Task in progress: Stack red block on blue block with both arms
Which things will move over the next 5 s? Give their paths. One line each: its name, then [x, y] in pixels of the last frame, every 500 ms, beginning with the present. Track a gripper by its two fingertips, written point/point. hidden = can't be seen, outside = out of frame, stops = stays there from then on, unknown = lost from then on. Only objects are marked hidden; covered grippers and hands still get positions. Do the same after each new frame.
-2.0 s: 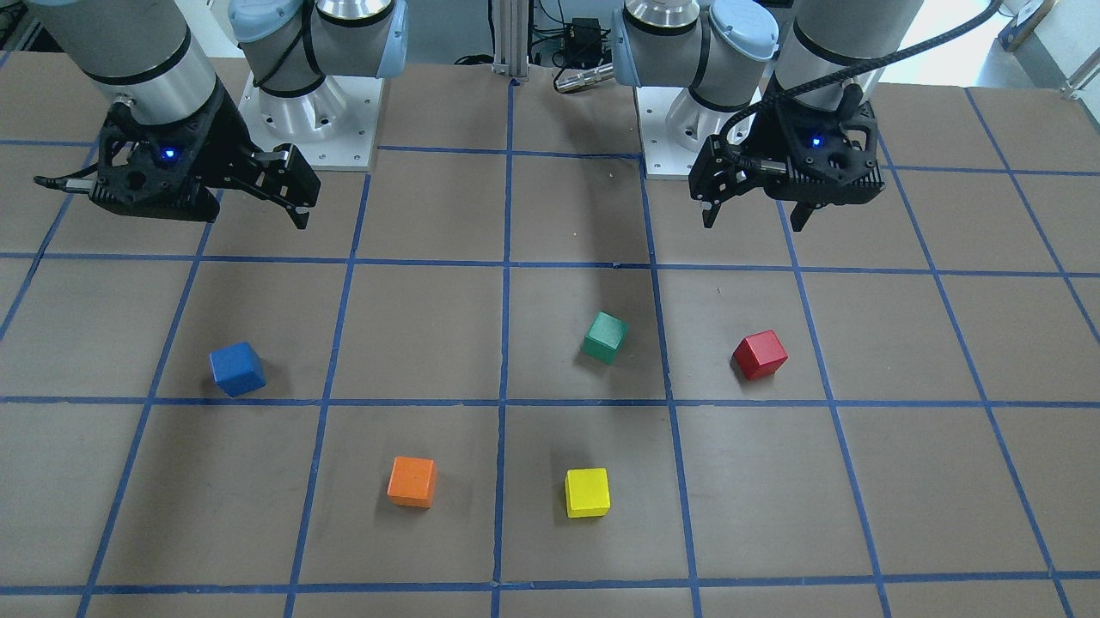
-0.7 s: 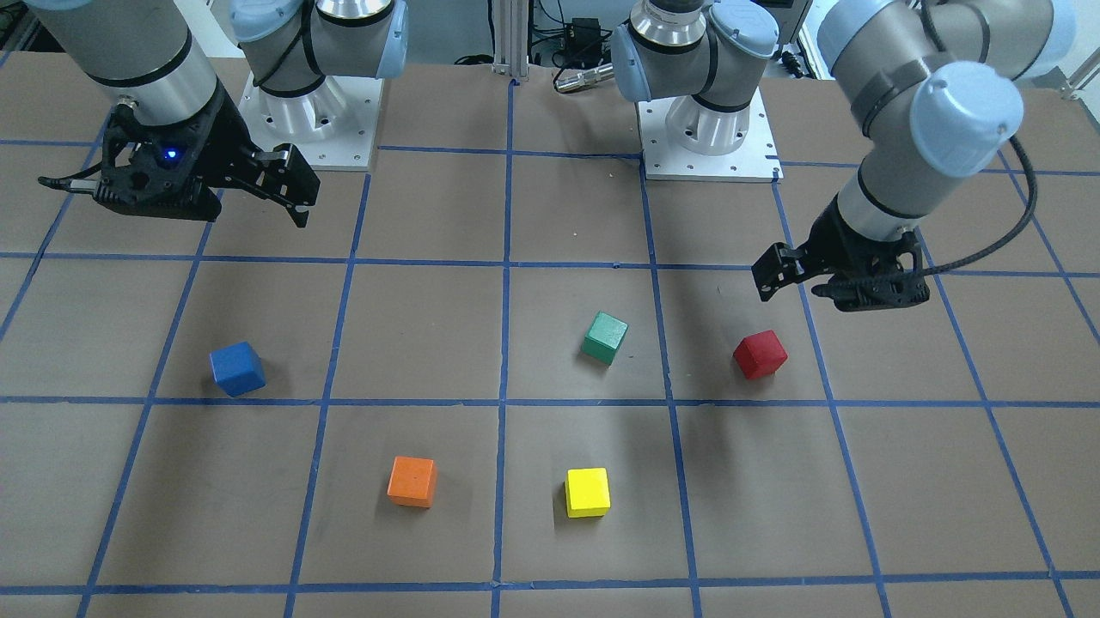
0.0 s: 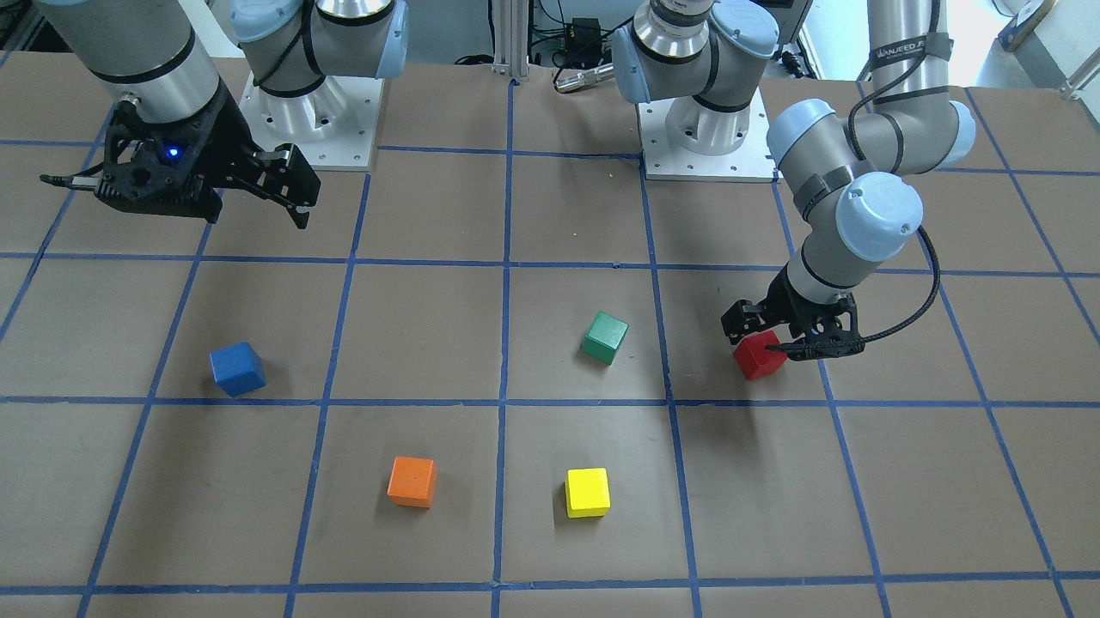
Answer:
red block: [760, 355] [740, 358] [721, 360] [693, 364] [610, 373] [527, 382] [492, 388] stops
robot's left gripper: [790, 334]/[734, 340] [789, 350]/[737, 356] [780, 361]/[747, 364] [705, 368]/[668, 364] [572, 375]/[532, 369] [504, 382]/[466, 379] [505, 392]/[468, 389] [528, 399]/[467, 396] [606, 380]/[531, 372] [761, 292]/[679, 278] [787, 240]/[703, 231]
robot's right gripper: [303, 223]/[221, 217] [304, 225]/[222, 219] [304, 226]/[223, 220] [302, 227]/[220, 222] [299, 227]/[217, 222] [299, 227]/[217, 221] [299, 226]/[217, 219] [299, 221]/[218, 214] [295, 224]/[214, 217] [308, 281]/[227, 274] [385, 340]/[308, 336]

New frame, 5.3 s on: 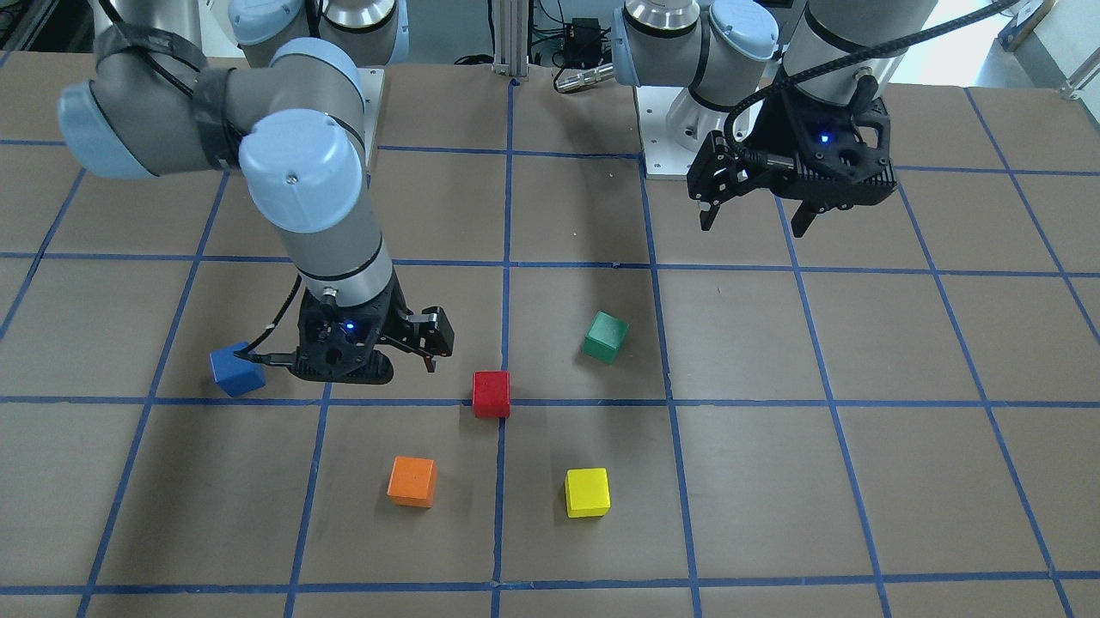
red block: [492, 395] [492, 395] [492, 395] [492, 395] [492, 395] [489, 393] [469, 381] [424, 370] [346, 359] [269, 348] [232, 346]
robot's right gripper: [430, 364]/[356, 361] [488, 386]/[421, 383] [505, 389]/[441, 387] [514, 388]/[451, 388] [520, 386]/[459, 389] [515, 394]/[468, 397] [504, 393]/[466, 395] [432, 358]/[390, 356] [324, 335]/[281, 336] [277, 334]/[235, 339] [251, 346]/[210, 355]

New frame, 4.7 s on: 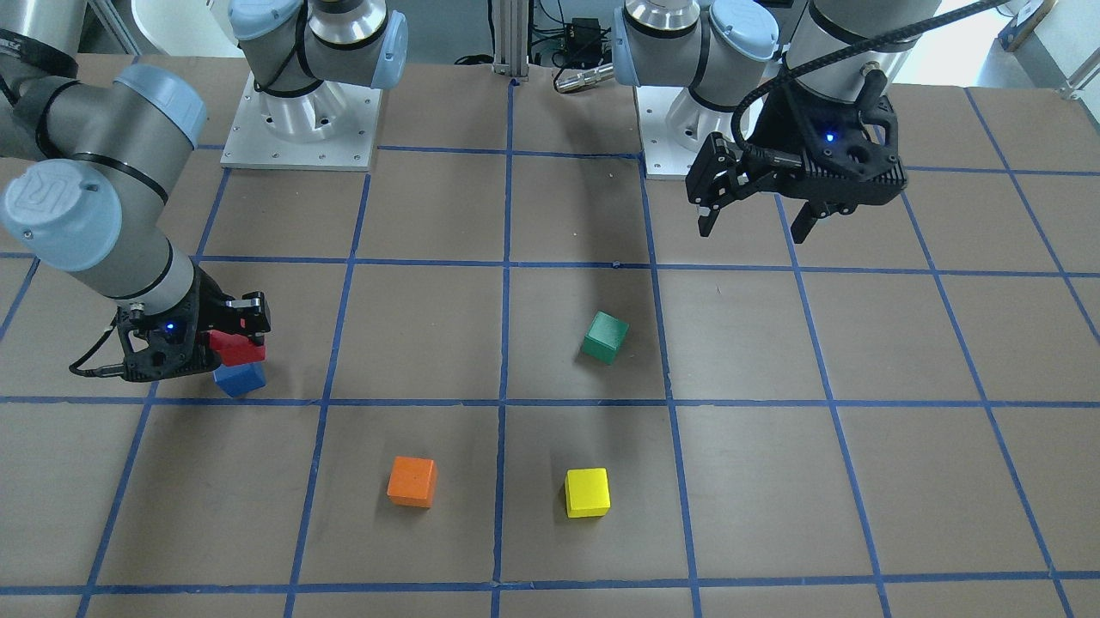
robot's right gripper: [260, 339]/[219, 346] [251, 348]/[210, 358] [243, 351]/[203, 361] [241, 351]/[201, 361] [242, 351]/[202, 362] [249, 350]/[187, 365] [242, 338]/[170, 353] [220, 268]/[141, 269] [253, 221]/[174, 210] [295, 213]/[216, 202] [312, 212]/[233, 203]

